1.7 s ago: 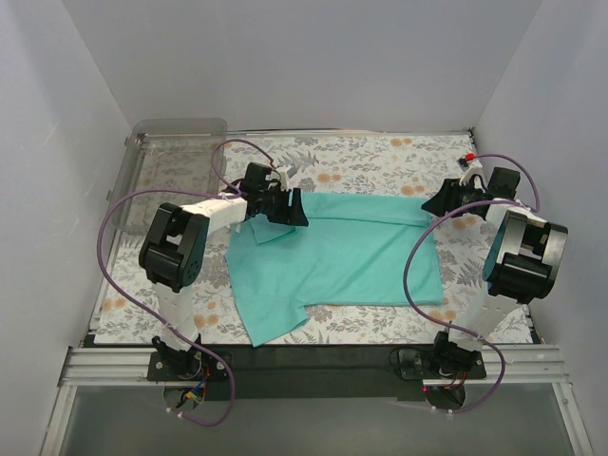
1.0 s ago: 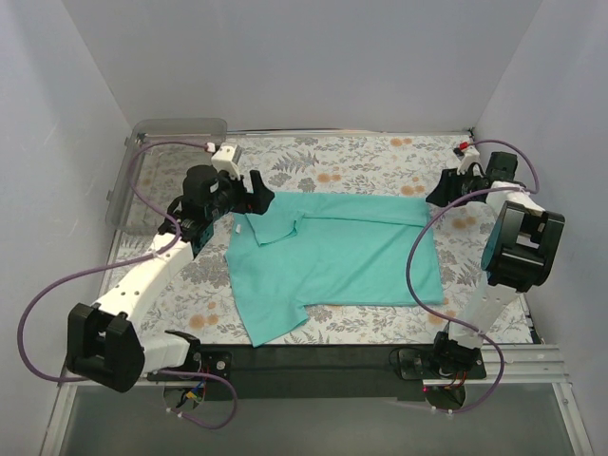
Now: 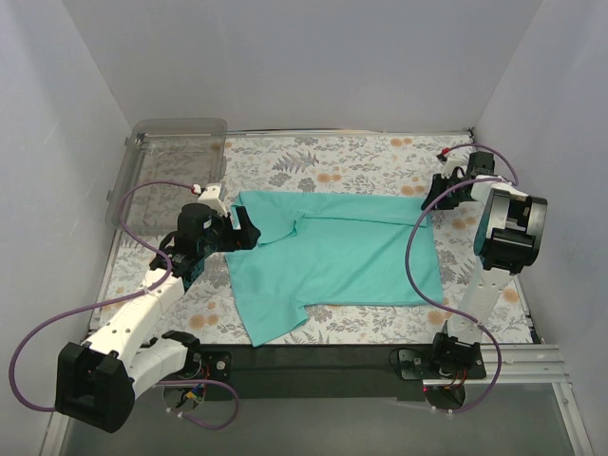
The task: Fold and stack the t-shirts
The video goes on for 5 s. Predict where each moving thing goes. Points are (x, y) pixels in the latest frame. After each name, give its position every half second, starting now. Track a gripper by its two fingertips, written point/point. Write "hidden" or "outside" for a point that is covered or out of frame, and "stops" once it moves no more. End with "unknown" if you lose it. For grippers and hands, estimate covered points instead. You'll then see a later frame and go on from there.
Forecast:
robot's left gripper: (232, 233)/(259, 231) (232, 234)/(259, 233) (232, 234)/(259, 233) (237, 251)/(261, 241) (240, 299)/(261, 281) (254, 345)/(273, 330) (266, 341)/(271, 337) (268, 334)/(271, 331) (271, 329)/(274, 326) stops
robot's right gripper: (422, 207)/(425, 207) (426, 192)/(427, 191) (430, 194)/(438, 193) (424, 206)/(438, 196) (417, 267)/(424, 251) (413, 266)/(420, 252) (413, 266)/(419, 252) (431, 279)/(437, 264) (441, 285)/(451, 271) (440, 288)/(453, 274) (438, 295)/(449, 284)

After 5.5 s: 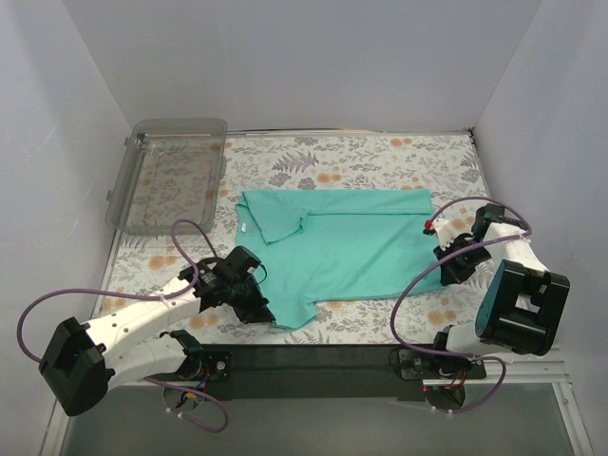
teal t-shirt: (333, 250) (333, 245) (335, 246) (335, 247) (335, 247) (336, 245) (337, 241) (338, 235) (338, 232) stops
robot's left gripper: (272, 320)/(275, 318) (274, 295)/(277, 293) (272, 298)/(275, 295) (274, 299)/(277, 297) (274, 303)/(278, 301) (272, 303)/(276, 300) (268, 276)/(271, 274) (261, 252)/(263, 249) (264, 232)/(267, 229) (269, 213)/(272, 211) (272, 205)/(275, 202)
robot's right gripper: (442, 283)/(444, 282) (441, 270)/(442, 269) (435, 291)/(449, 274) (441, 306)/(444, 277) (440, 300)/(440, 284) (440, 288)/(440, 285) (438, 276)/(438, 274) (433, 260)/(434, 258) (433, 244)/(433, 243) (432, 239)/(433, 237) (435, 237)/(436, 235)

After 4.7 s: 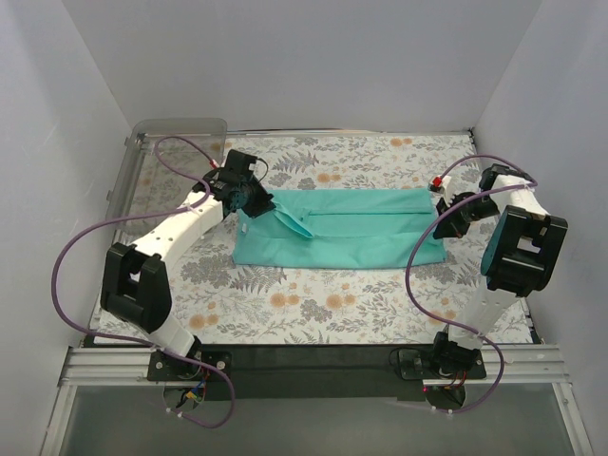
robot's left gripper: (271, 207)/(274, 205) (273, 201)/(276, 199) (269, 201)/(272, 198) (269, 199)/(271, 196) (267, 196)/(278, 187) (270, 193)/(286, 183) (288, 238)/(291, 236) (298, 233)/(301, 232) (307, 208)/(314, 204) (287, 193)/(307, 187) (253, 238)/(274, 231)
robot's right gripper: (434, 237)/(435, 236) (436, 236)/(437, 235) (434, 236)/(435, 235) (434, 231)/(435, 230) (432, 224)/(440, 219) (428, 206)/(433, 202) (413, 237)/(414, 236) (415, 234)/(416, 233) (418, 233)/(419, 232) (430, 227)/(431, 226) (434, 231)/(435, 230)

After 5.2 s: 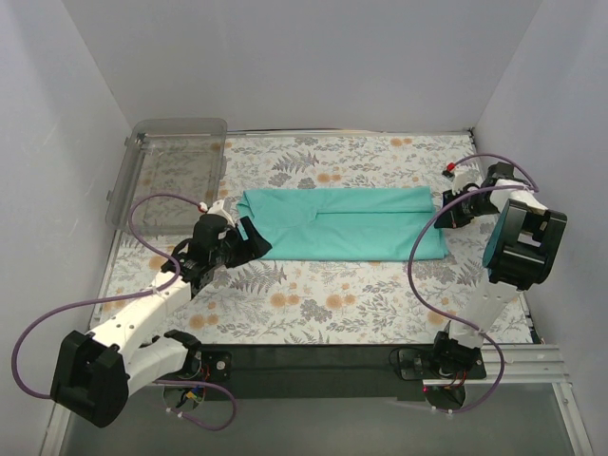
teal t-shirt: (339, 225) (339, 225) (339, 225) (339, 225) (339, 225) (342, 226) (356, 232) (367, 241) (366, 240) (346, 223) (345, 222)
robot's left gripper: (249, 252)/(270, 245) (238, 259)/(260, 248) (234, 260)/(255, 245) (234, 260)/(254, 245) (233, 263)/(253, 248) (233, 263)/(253, 248) (239, 261)/(258, 246) (262, 245)/(275, 233) (268, 221)/(271, 219) (260, 182)/(267, 178) (251, 175)/(271, 167)
robot's right gripper: (434, 226)/(436, 225) (440, 215)/(442, 214) (420, 202)/(425, 199) (423, 181)/(435, 178) (422, 190)/(433, 188) (425, 193)/(426, 193) (458, 227)/(460, 228) (470, 235)/(488, 234) (460, 221)/(478, 219) (416, 222)/(430, 215) (406, 213)/(420, 205)

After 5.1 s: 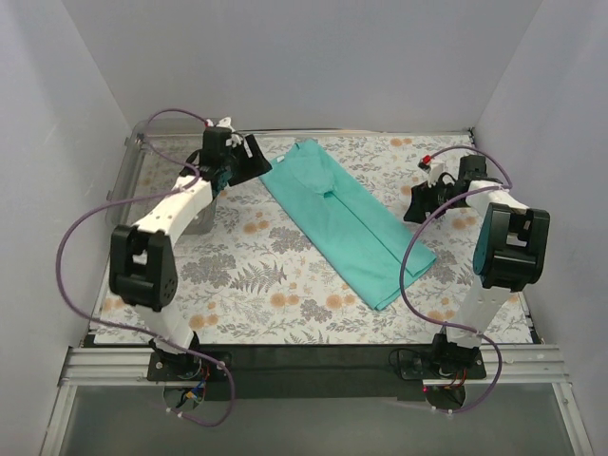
teal t-shirt: (345, 222) (345, 222) (345, 222) (339, 227) (331, 234) (326, 237) stops
robot's left gripper: (251, 175)/(271, 167) (305, 275)/(320, 266) (342, 292)/(355, 283) (359, 292)/(362, 290) (310, 307)/(314, 305) (282, 294)/(304, 288) (308, 285)/(319, 311) (318, 308)/(322, 335) (319, 316)/(322, 339) (324, 313)/(327, 329) (324, 310)/(327, 323)
robot's right gripper: (404, 218)/(418, 210) (401, 233)/(413, 227) (412, 228)/(425, 222) (415, 227)/(429, 221) (414, 227)/(427, 221) (396, 244)/(403, 225) (395, 299)/(385, 272) (390, 307)/(378, 286) (388, 303)/(378, 284) (393, 310)/(383, 293) (391, 309)/(383, 294)

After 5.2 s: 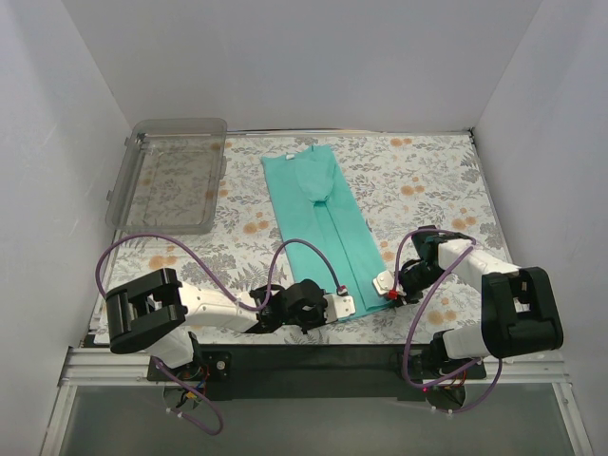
teal t-shirt: (326, 236) (323, 233) (320, 231) (319, 228) (317, 222) (316, 214) (315, 208) (314, 204) (313, 201) (313, 198) (313, 196)
robot's left gripper: (324, 312)/(326, 320) (322, 313)/(323, 318) (314, 314)/(315, 318) (314, 305)/(315, 309) (312, 278)/(313, 283) (301, 242)/(302, 246) (295, 214)/(297, 218) (290, 202)/(292, 205) (288, 201)/(290, 204) (286, 200)/(288, 203) (285, 196)/(288, 199)
robot's right gripper: (390, 308)/(384, 297) (385, 301)/(384, 299) (379, 284)/(378, 282) (377, 293)/(376, 291) (368, 267)/(367, 264) (356, 227)/(355, 225) (347, 203)/(347, 201) (343, 193)/(343, 191) (340, 189)/(340, 187) (340, 184)/(340, 182) (336, 178)/(337, 177)

